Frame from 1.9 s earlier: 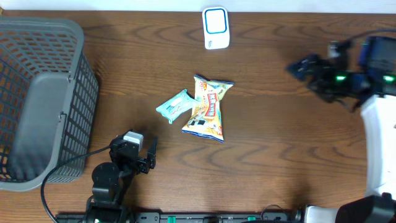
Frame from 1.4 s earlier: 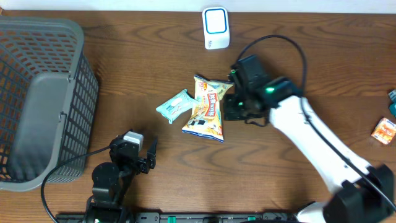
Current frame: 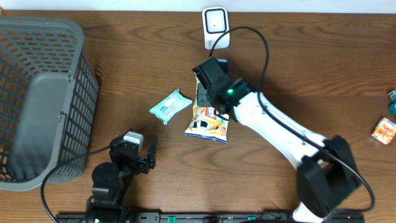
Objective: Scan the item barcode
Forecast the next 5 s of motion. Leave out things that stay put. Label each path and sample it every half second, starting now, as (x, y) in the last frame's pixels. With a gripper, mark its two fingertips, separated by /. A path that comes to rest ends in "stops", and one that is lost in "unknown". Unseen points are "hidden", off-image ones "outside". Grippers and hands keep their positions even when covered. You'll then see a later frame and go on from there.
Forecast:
yellow snack bag: (209, 108) (211, 110) (213, 115) (213, 116) (213, 117) (213, 119) (211, 127) (208, 129) (205, 123) (203, 119) (202, 112)
robot's right gripper: (207, 93)/(211, 94) (210, 107)/(210, 107) (214, 99)/(216, 99) (215, 94)/(221, 95) (194, 109)/(217, 108) (207, 117)/(214, 116) (200, 132)/(200, 132) (203, 122)/(203, 122) (199, 116)/(199, 116) stops

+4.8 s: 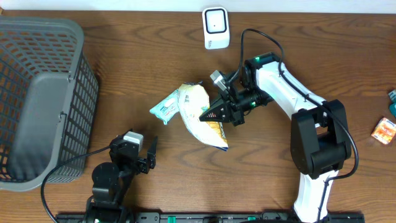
yellow snack bag: (202, 116) (203, 105) (212, 111) (227, 132) (234, 135) (234, 128) (238, 97) (242, 73) (226, 51) (222, 51) (244, 59)
robot's right gripper: (200, 117)/(200, 117) (199, 111)/(199, 111) (213, 115)/(213, 115) (232, 142)/(232, 142) (234, 138)/(234, 138) (232, 134)/(232, 134) (234, 94)/(234, 94) (239, 67)/(239, 67) (220, 43)/(220, 43) (219, 42)/(219, 42) (236, 52)/(236, 52)

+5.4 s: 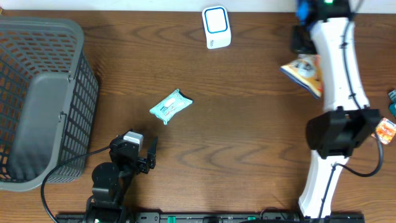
yellow snack bag: (311, 68) (362, 107) (369, 109) stops
light teal wipes packet: (171, 106) (171, 106) (171, 106) (171, 106) (171, 106) (171, 106) (171, 106) (171, 106) (170, 106) (174, 105) (214, 139)
robot's right gripper: (313, 50)/(313, 50) (368, 90)/(368, 90) (364, 81)/(391, 100) (295, 52)/(327, 69) (218, 74)/(249, 79) (194, 101)/(221, 102) (172, 104)/(194, 109) (165, 114)/(183, 123) (167, 102)/(180, 112) (181, 108)/(181, 108) (231, 126)/(231, 126)

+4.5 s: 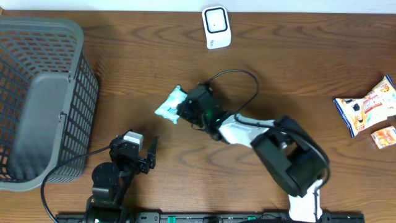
light teal wipes packet: (174, 105) (214, 139) (245, 167) (237, 168) (237, 188) stops
robot's right gripper: (181, 108)/(181, 108) (231, 126)/(231, 126) (258, 168)/(258, 168) (244, 170)/(244, 170) (231, 165)/(231, 165) (235, 155)/(235, 155) (261, 153)/(263, 154) (249, 143)/(262, 144) (225, 167)/(244, 155) (232, 185)/(244, 173) (240, 195)/(252, 186)

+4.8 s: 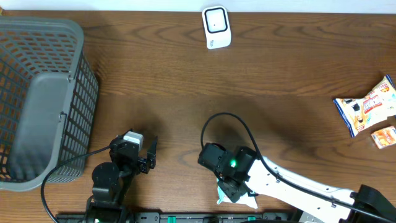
light teal wipes packet: (237, 191) (235, 184) (234, 177) (232, 170) (230, 165) (230, 165) (229, 165) (218, 159) (201, 141) (204, 126) (201, 117)
robot's right gripper: (234, 191)/(246, 181) (242, 191)/(253, 184) (244, 196)/(253, 191) (234, 152)/(238, 151) (230, 131)/(249, 122) (202, 169)/(228, 152) (220, 179)/(232, 172) (219, 167)/(219, 167) (196, 149)/(196, 149) (205, 136)/(205, 136) (204, 128)/(204, 128)

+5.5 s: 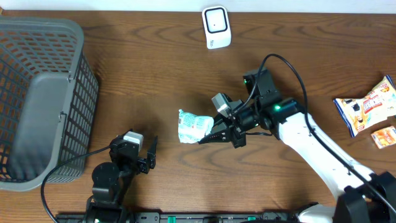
light teal wipes packet: (196, 127) (206, 114) (216, 100) (213, 63) (209, 31) hidden hidden (343, 52) (363, 72) stops
robot's right gripper: (198, 139)/(198, 139) (196, 132)/(196, 132) (216, 116)/(216, 116) (214, 66)/(214, 66) (212, 42)/(212, 42) (208, 36)/(208, 36) (226, 49)/(226, 49) (331, 55)/(331, 55) (361, 69)/(379, 76) (360, 41)/(390, 59) (365, 60)/outside

